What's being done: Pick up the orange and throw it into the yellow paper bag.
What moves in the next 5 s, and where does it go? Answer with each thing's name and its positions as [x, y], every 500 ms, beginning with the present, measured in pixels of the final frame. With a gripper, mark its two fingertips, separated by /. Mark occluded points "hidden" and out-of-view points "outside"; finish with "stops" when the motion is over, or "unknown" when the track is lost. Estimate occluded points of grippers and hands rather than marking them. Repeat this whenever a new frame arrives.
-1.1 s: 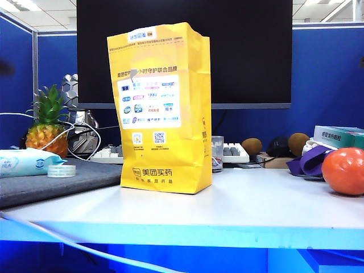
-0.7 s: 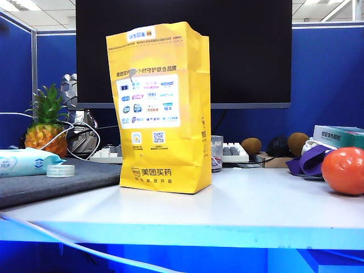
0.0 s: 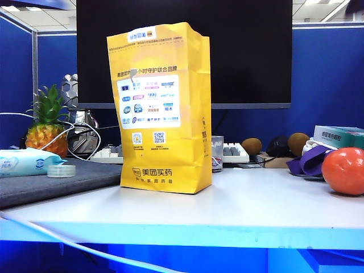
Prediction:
orange: [348, 171] [348, 171] [344, 171] [339, 171] [305, 122] [263, 0] hidden [171, 9] hidden hidden hidden
robot's left gripper: [68, 7]/outside outside [165, 1]/outside outside [149, 3]/outside outside outside outside outside outside outside
robot's right gripper: [348, 16]/outside [335, 103]/outside [338, 140]/outside [328, 171]/outside [301, 133]/[327, 136] outside outside outside/[189, 2] outside outside outside

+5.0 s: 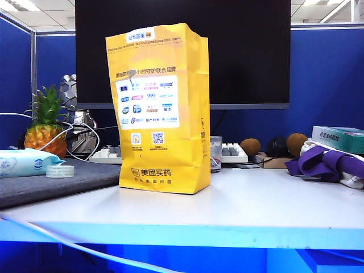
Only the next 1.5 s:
robot's right gripper: outside [338, 5]/outside [339, 39]/outside [341, 67]/outside

